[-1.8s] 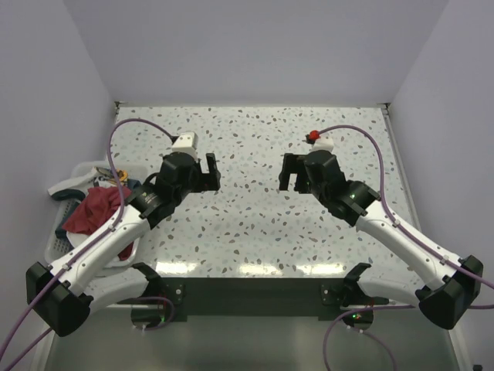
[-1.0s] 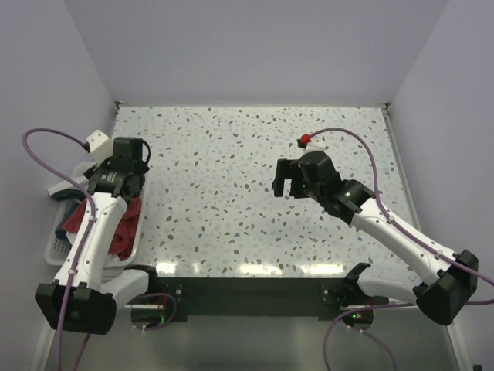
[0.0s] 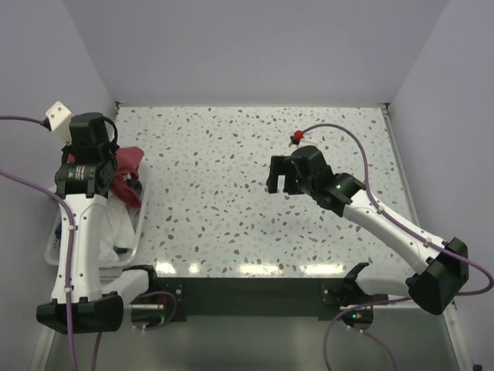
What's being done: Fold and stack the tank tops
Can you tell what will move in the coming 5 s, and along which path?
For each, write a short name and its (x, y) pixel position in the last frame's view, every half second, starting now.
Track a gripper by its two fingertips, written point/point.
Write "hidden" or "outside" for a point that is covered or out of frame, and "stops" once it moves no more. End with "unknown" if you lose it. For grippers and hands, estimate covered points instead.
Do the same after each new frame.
red tank top: (112, 172) (174, 154) (218, 171) (248, 182) (253, 178) (260, 157) (249, 157) (245, 179) (248, 185) stops
robot's left gripper: (100, 148)/(100, 147) (185, 124)/(185, 124) (193, 166)/(213, 159) (217, 205)/(231, 203) (222, 193)/(224, 193) (241, 128)/(241, 128) (228, 133)/(228, 133) (191, 170)/(207, 164) (211, 233)/(228, 228) (225, 236)/(242, 233) (234, 234)/(247, 232)
robot's right gripper: (268, 182)/(294, 181) (272, 168)/(300, 168) (275, 178)/(302, 178) (283, 193)/(302, 195) (285, 195)/(285, 195) (290, 165)/(290, 165) (276, 161)/(276, 161) (259, 186)/(278, 185) (272, 168)/(286, 167) (275, 153)/(289, 151) (277, 153)/(290, 151)

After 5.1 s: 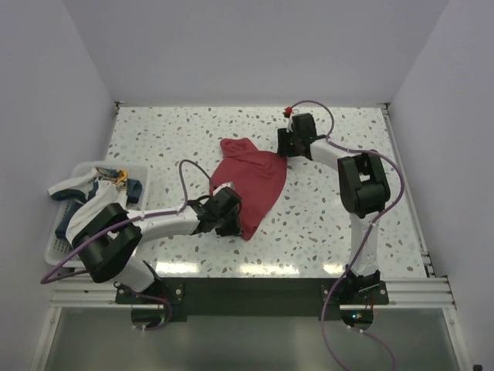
red tank top: (248, 185) (245, 180) (239, 188) (239, 188) (240, 187) (244, 177) (251, 126) (257, 131) (252, 91) (254, 136) (255, 159)
robot's left gripper: (237, 232)/(242, 231) (208, 206)/(208, 206) (194, 217)/(197, 216) (188, 226)/(202, 220) (192, 227)/(201, 223) (202, 198)/(202, 198) (174, 73)/(174, 73) (178, 63)/(178, 63) (200, 41)/(200, 41) (198, 134)/(198, 134) (194, 200)/(205, 193)
robot's right gripper: (278, 153)/(288, 152) (286, 168)/(286, 168) (278, 201)/(290, 202) (289, 195)/(302, 195) (282, 193)/(293, 193) (292, 176)/(292, 176) (330, 70)/(330, 70) (334, 67)/(334, 67) (308, 49)/(308, 49) (314, 140)/(314, 140) (309, 196)/(326, 201)

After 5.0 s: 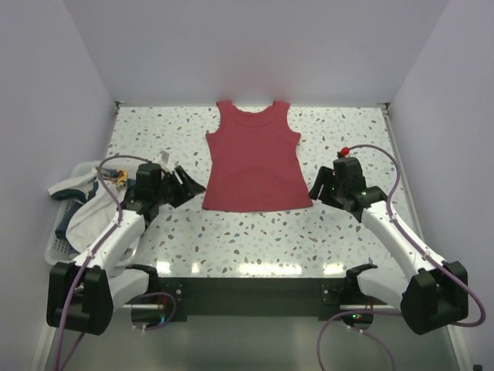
red tank top: (255, 161) (255, 161) (255, 161) (262, 181) (259, 188) stops
robot's left gripper: (194, 196)/(204, 189) (213, 188)/(219, 185) (216, 200)/(219, 199) (220, 225)/(223, 224) (205, 207)/(215, 202) (199, 180)/(209, 176) (202, 176)/(211, 173) (203, 176)/(211, 172) (200, 176)/(214, 170) (203, 177)/(209, 174) (203, 174)/(205, 173)
robot's right gripper: (309, 194)/(325, 199) (298, 187)/(303, 188) (299, 196)/(302, 197) (321, 214)/(324, 216) (291, 217)/(296, 217) (216, 232)/(227, 228) (203, 247)/(213, 241) (210, 247)/(212, 245) (221, 248)/(221, 248) (220, 243)/(220, 243) (219, 243)/(219, 243)

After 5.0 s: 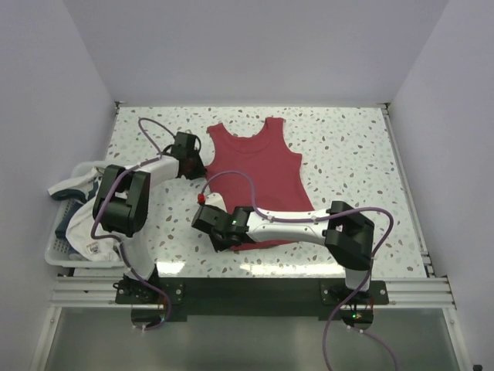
robot's left gripper: (203, 175)/(205, 174) (203, 172)/(207, 170) (204, 172)/(210, 169) (203, 172)/(208, 170) (201, 172)/(208, 168) (204, 171)/(204, 171) (193, 167)/(193, 167) (207, 154)/(207, 154) (224, 158)/(225, 158) (234, 163)/(235, 163) (237, 167)/(237, 167)
robot's right gripper: (219, 243)/(219, 243) (219, 243)/(219, 243) (219, 243)/(219, 243) (219, 244)/(219, 244) (219, 245)/(219, 245) (218, 247)/(218, 247) (201, 248)/(201, 248) (222, 237)/(222, 237) (237, 239)/(237, 239) (248, 244)/(248, 244) (256, 249)/(256, 249)

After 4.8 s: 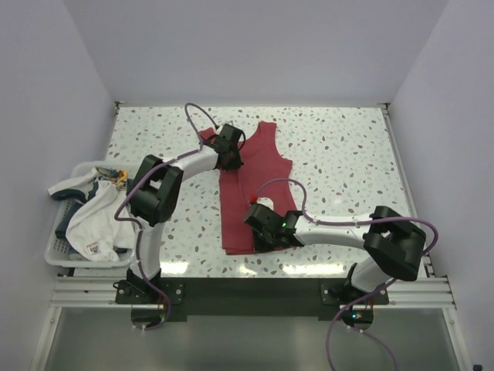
red tank top: (257, 193) (257, 193) (257, 193) (250, 195) (242, 196) (239, 195) (239, 195) (239, 195) (239, 195) (239, 195) (250, 197)
robot's left gripper: (237, 167)/(237, 167) (234, 166)/(241, 164) (232, 162)/(241, 160) (229, 161)/(234, 160) (222, 159)/(232, 157) (219, 142)/(236, 139) (246, 197)/(262, 200) (266, 238)/(281, 245) (280, 246)/(291, 252) (281, 250)/(286, 253) (287, 254)/(287, 254)
robot's right gripper: (255, 249)/(255, 249) (256, 248)/(258, 248) (244, 229)/(252, 227) (230, 241)/(235, 239) (202, 244)/(210, 241) (247, 178)/(256, 179) (281, 174)/(290, 177) (280, 172)/(284, 174) (282, 174)/(282, 174) (282, 174)/(282, 174) (294, 175)/(294, 175)

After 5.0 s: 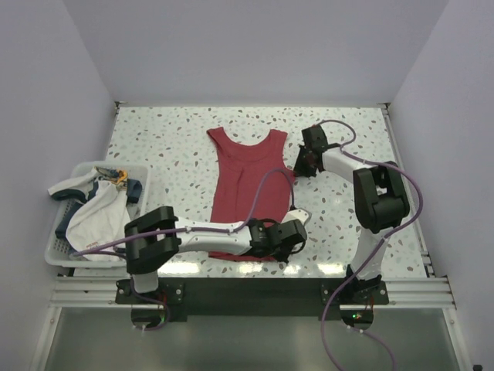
red tank top: (251, 197) (247, 196) (244, 195) (242, 195) (241, 196) (241, 196) (241, 196) (243, 191) (248, 184) stops
robot's left gripper: (286, 253)/(286, 253) (270, 247)/(270, 247) (253, 248)/(253, 248) (243, 252)/(243, 252) (236, 253)/(241, 254) (227, 220)/(239, 220) (201, 219)/(215, 216) (203, 220)/(219, 217) (214, 195)/(229, 192) (211, 222)/(228, 220) (221, 235)/(236, 233)
robot's right gripper: (295, 175)/(295, 175) (284, 162)/(284, 162) (257, 163)/(257, 163) (249, 164)/(249, 164) (245, 167)/(251, 167) (249, 162)/(257, 162) (259, 183)/(265, 183) (262, 171)/(268, 171) (262, 159)/(273, 160) (275, 169)/(290, 170) (278, 225)/(292, 225)

